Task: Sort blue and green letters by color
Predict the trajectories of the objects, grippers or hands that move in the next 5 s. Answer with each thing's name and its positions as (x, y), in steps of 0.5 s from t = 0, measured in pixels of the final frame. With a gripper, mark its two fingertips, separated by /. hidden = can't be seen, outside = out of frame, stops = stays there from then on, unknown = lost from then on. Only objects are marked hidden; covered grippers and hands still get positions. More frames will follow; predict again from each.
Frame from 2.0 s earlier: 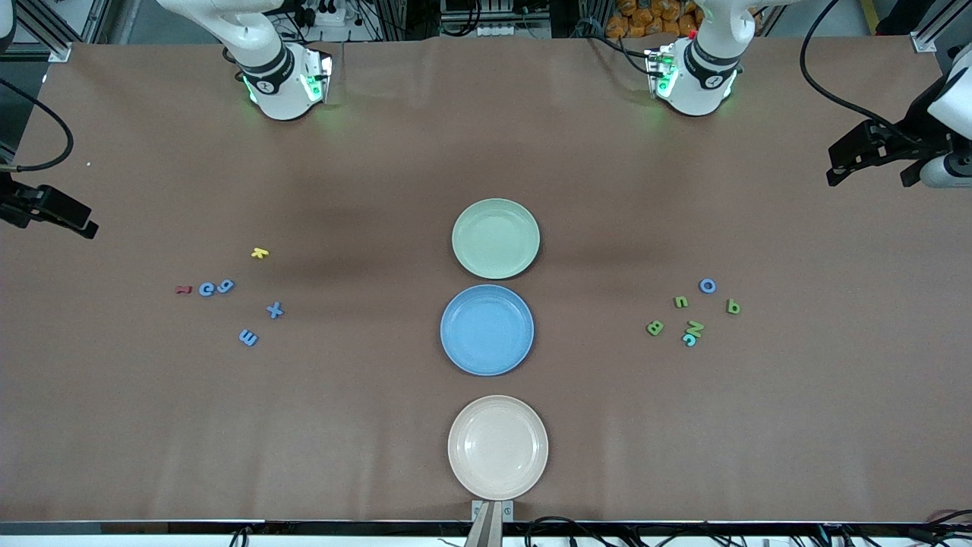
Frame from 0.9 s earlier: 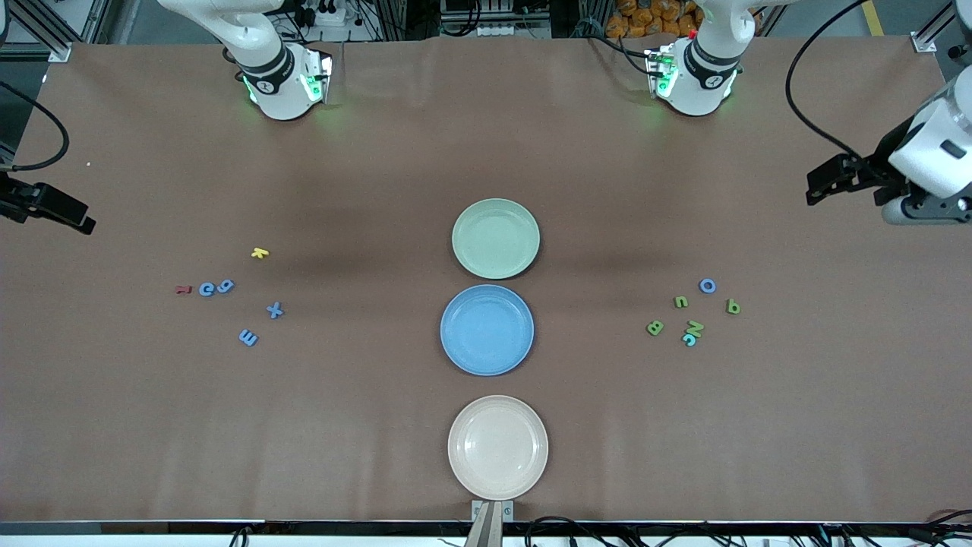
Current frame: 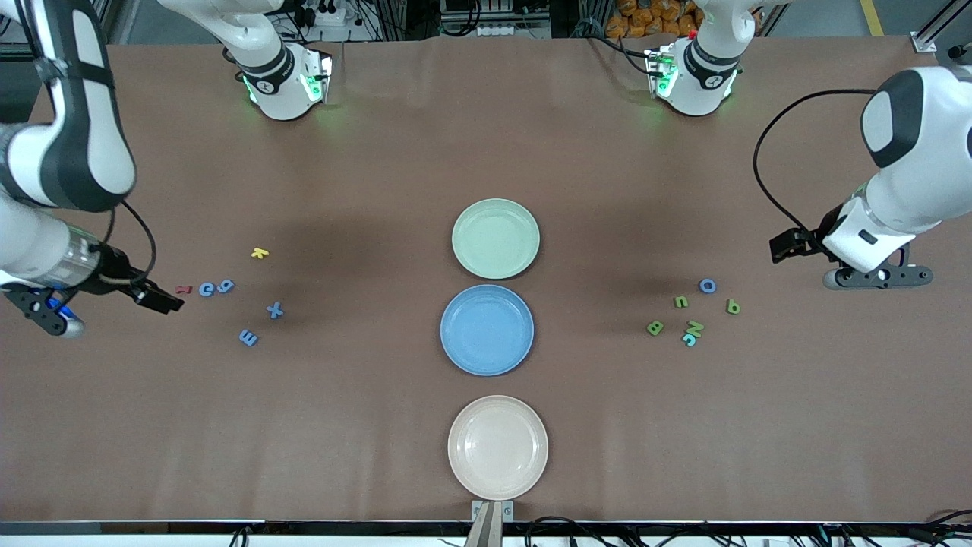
blue letter X: (275, 310) (275, 310) (275, 310) (275, 310) (275, 310) (275, 310) (275, 310) hidden hidden hidden (411, 330)
robot's left gripper: (775, 260)/(827, 258) (762, 283)/(807, 281) (744, 290)/(783, 289) (741, 299)/(777, 301) (733, 302)/(766, 305) (731, 305)/(760, 308) (725, 307)/(751, 310) (729, 309)/(741, 310) (728, 311)/(739, 312) (728, 313)/(740, 315) (708, 310)/(720, 312)
robot's right gripper: (147, 279)/(180, 305) (200, 295)/(211, 333) (234, 295)/(246, 332) (256, 294)/(269, 328) (271, 292)/(285, 321) (275, 301)/(282, 314) (274, 302)/(282, 315) (271, 309)/(278, 322) (286, 322)/(296, 334) (338, 324)/(351, 335) (409, 326)/(424, 334)

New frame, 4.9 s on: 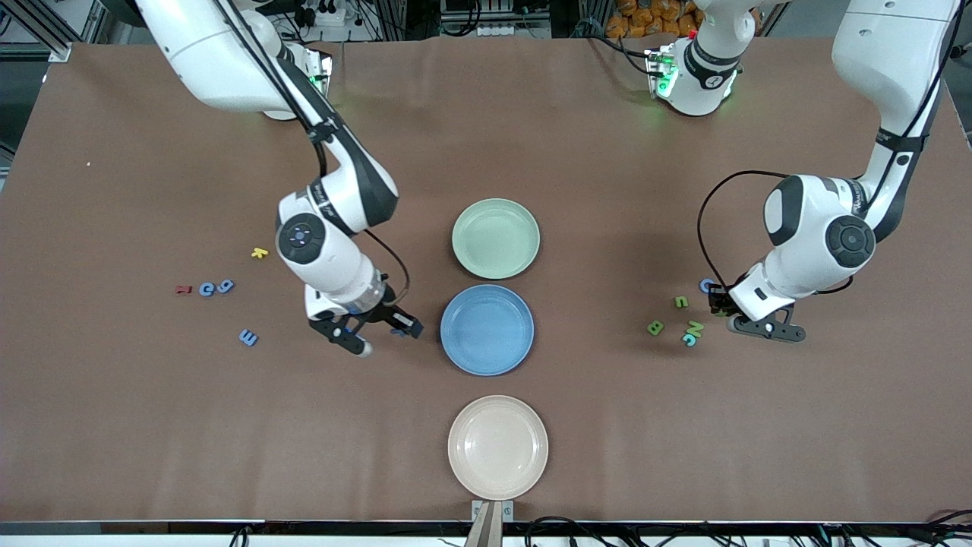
blue letter X: (398, 331) (460, 327) (492, 321) stops
green lowercase b: (721, 310) hidden hidden hidden hidden hidden hidden hidden hidden (492, 249) (492, 249)
robot's left gripper: (713, 311)/(726, 313) (694, 307)/(706, 308) (661, 298)/(673, 299) (630, 293)/(642, 292) (575, 272)/(587, 271) (538, 262)/(551, 261) (504, 254)/(516, 251) (485, 239)/(501, 234) (490, 264)/(527, 249) (580, 301)/(624, 295) (672, 311)/(718, 318)
robot's right gripper: (397, 323)/(411, 331) (454, 328)/(469, 334) (491, 315)/(506, 320) (479, 316)/(511, 327) (426, 330)/(462, 346) (329, 342)/(366, 360) (235, 331)/(269, 354) (221, 324)/(250, 348) (225, 324)/(251, 349) (240, 328)/(257, 344) (246, 334)/(257, 343)

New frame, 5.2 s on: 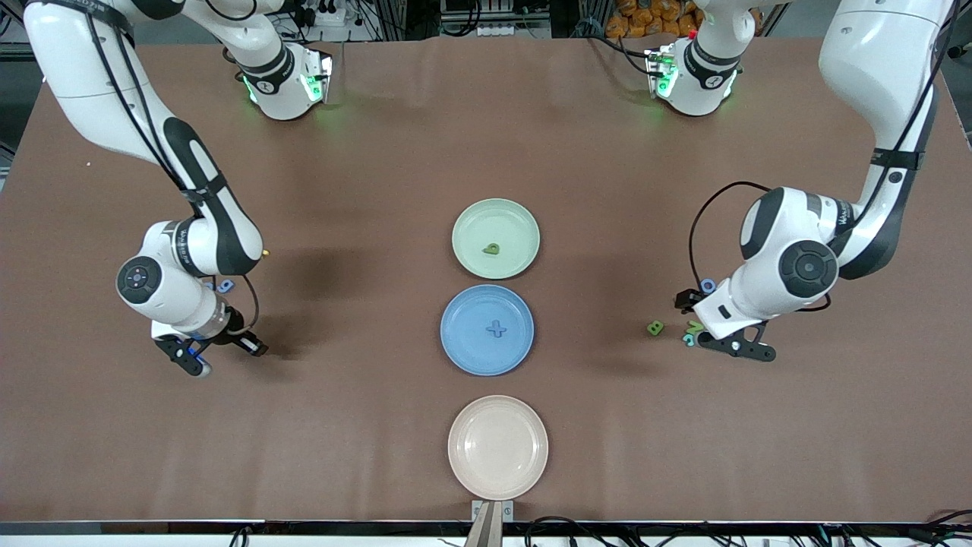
robot's left gripper: (686, 311)/(730, 321) (697, 316)/(734, 325) (693, 317)/(724, 325) (690, 318)/(718, 327) (688, 322)/(714, 331) (686, 323)/(711, 331) (686, 324)/(708, 331) (689, 325)/(703, 330) (692, 328)/(706, 333) (695, 326)/(710, 331) (638, 310)/(654, 313)
robot's right gripper: (252, 341)/(264, 350) (298, 355)/(312, 362) (369, 344)/(385, 348) (430, 334)/(446, 337) (459, 325)/(479, 329) (435, 327)/(472, 338) (370, 344)/(402, 362) (276, 332)/(305, 357) (210, 310)/(231, 341) (212, 289)/(230, 318) (214, 279)/(232, 308)

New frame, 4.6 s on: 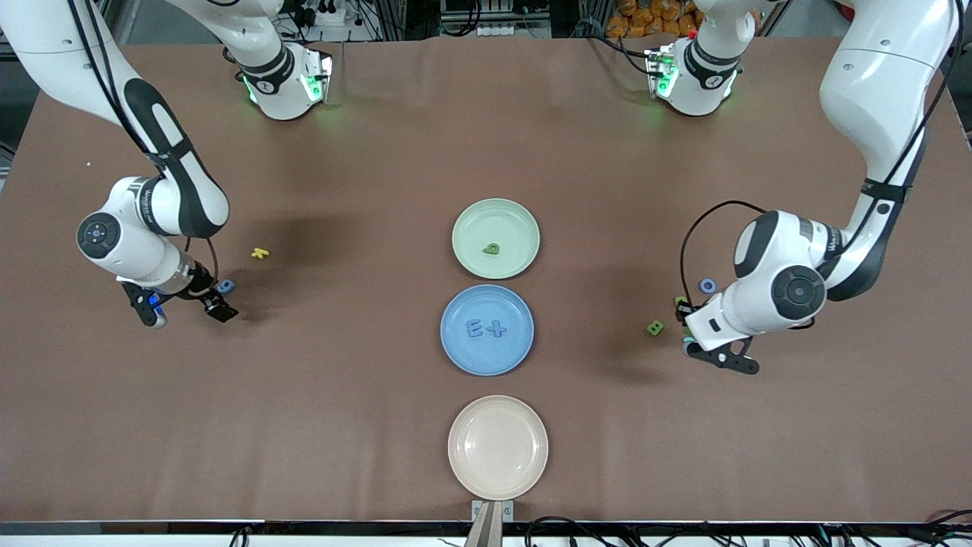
blue lowercase g: (225, 286) (225, 286) (225, 286) hidden hidden (290, 328) (332, 333) (378, 339) hidden (460, 330) (457, 334)
green capital N: (690, 330) hidden hidden hidden hidden (506, 243) stops
robot's left gripper: (686, 324)/(702, 328) (624, 305)/(639, 308) (558, 275)/(574, 275) (512, 240)/(527, 239) (485, 234)/(510, 230) (498, 261)/(539, 257) (554, 294)/(595, 302) (602, 309)/(641, 327) (636, 316)/(673, 336) stops
robot's right gripper: (215, 285)/(233, 314) (215, 278)/(232, 306) (223, 279)/(235, 298) (225, 286)/(230, 294) (224, 300)/(232, 305) (267, 321)/(278, 324) (326, 335)/(338, 336) (382, 342)/(394, 340) (442, 326)/(454, 323) (454, 325)/(477, 317) (424, 329)/(464, 319)

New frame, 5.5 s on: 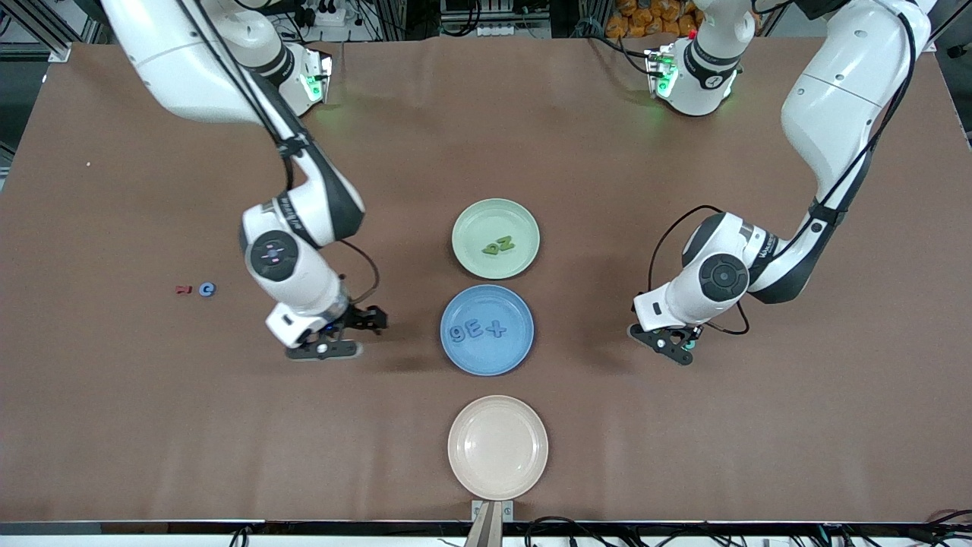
blue capital G: (207, 289) (207, 289) (207, 289) (207, 289) (207, 289) (207, 289) (207, 289) (207, 290) (207, 297) (229, 309) (291, 331)
robot's left gripper: (641, 319)/(667, 333) (640, 318)/(664, 331) (640, 318)/(663, 330) (639, 319)/(660, 330) (646, 324)/(657, 330) (645, 328)/(656, 333) (570, 299)/(582, 302) (511, 265)/(523, 265) (480, 234)/(491, 234) (467, 231)/(489, 228) (494, 262)/(535, 258)
robot's right gripper: (334, 334)/(377, 331) (233, 341)/(277, 343) (162, 326)/(204, 336) (147, 297)/(173, 323) (169, 290)/(184, 322) (192, 277)/(205, 308) (202, 279)/(212, 303) (204, 286)/(209, 300) (202, 294)/(207, 306) (208, 305)/(214, 317) (251, 335)/(263, 343)

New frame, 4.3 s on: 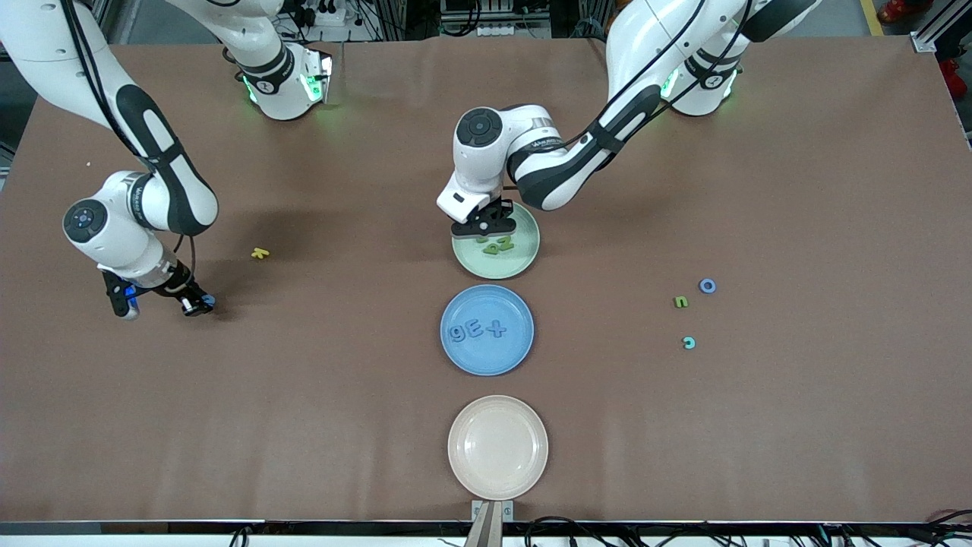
blue capital G: (208, 301) (270, 324) (332, 347) (388, 352) (440, 342) (486, 333) stops
robot's left gripper: (471, 228)/(486, 227) (473, 247)/(512, 242) (551, 284)/(594, 287) (612, 294)/(652, 294) (652, 302)/(690, 297) (658, 299)/(689, 293) (666, 299)/(694, 294) stops
robot's right gripper: (203, 298)/(208, 310) (234, 329)/(244, 339) (306, 349)/(321, 354) (400, 354)/(416, 354) (478, 328)/(494, 325) (466, 334)/(499, 327) (421, 348)/(462, 342) (319, 351)/(360, 347) (213, 336)/(256, 337) (146, 337)/(192, 343) (96, 305)/(147, 315)

